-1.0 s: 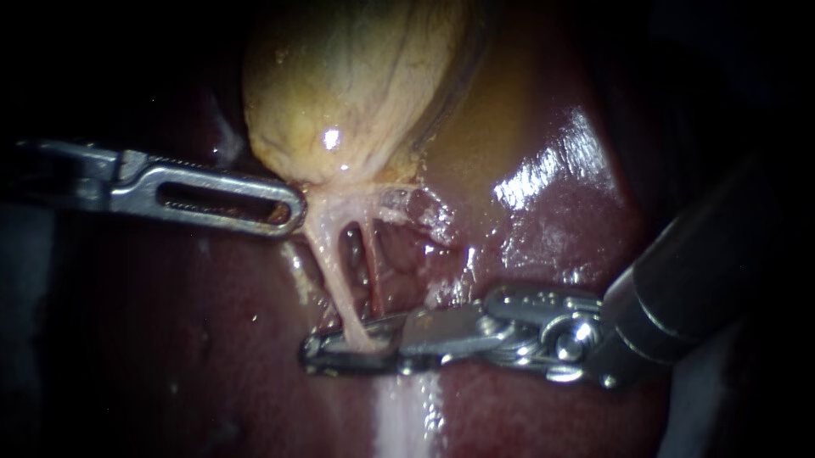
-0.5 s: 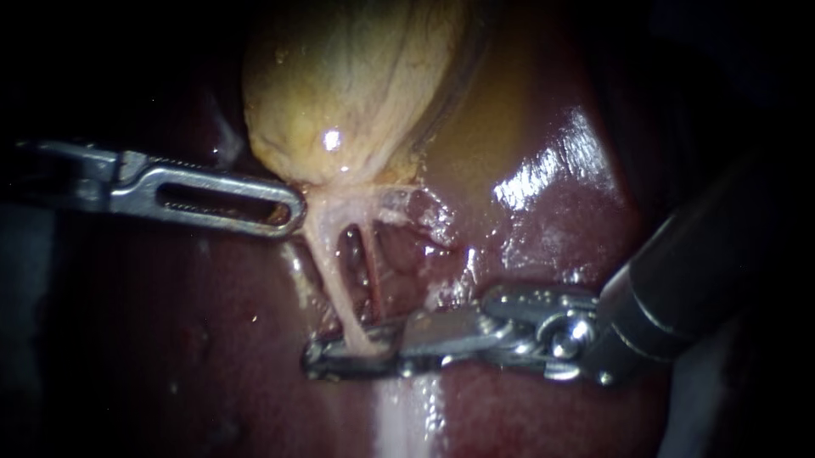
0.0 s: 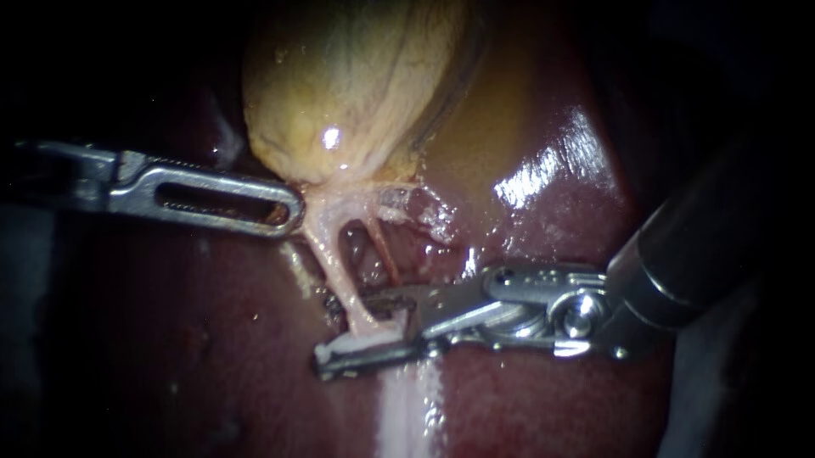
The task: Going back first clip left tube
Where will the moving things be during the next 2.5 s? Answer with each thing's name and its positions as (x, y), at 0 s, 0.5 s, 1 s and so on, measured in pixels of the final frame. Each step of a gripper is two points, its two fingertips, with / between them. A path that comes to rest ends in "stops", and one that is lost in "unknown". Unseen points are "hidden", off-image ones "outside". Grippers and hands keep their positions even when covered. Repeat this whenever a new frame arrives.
right gripper: (326, 309)/(317, 370) (334, 321)/(327, 385) (342, 314)/(337, 379) (380, 286)/(372, 356) (454, 243)/(452, 320) (484, 226)/(486, 306)

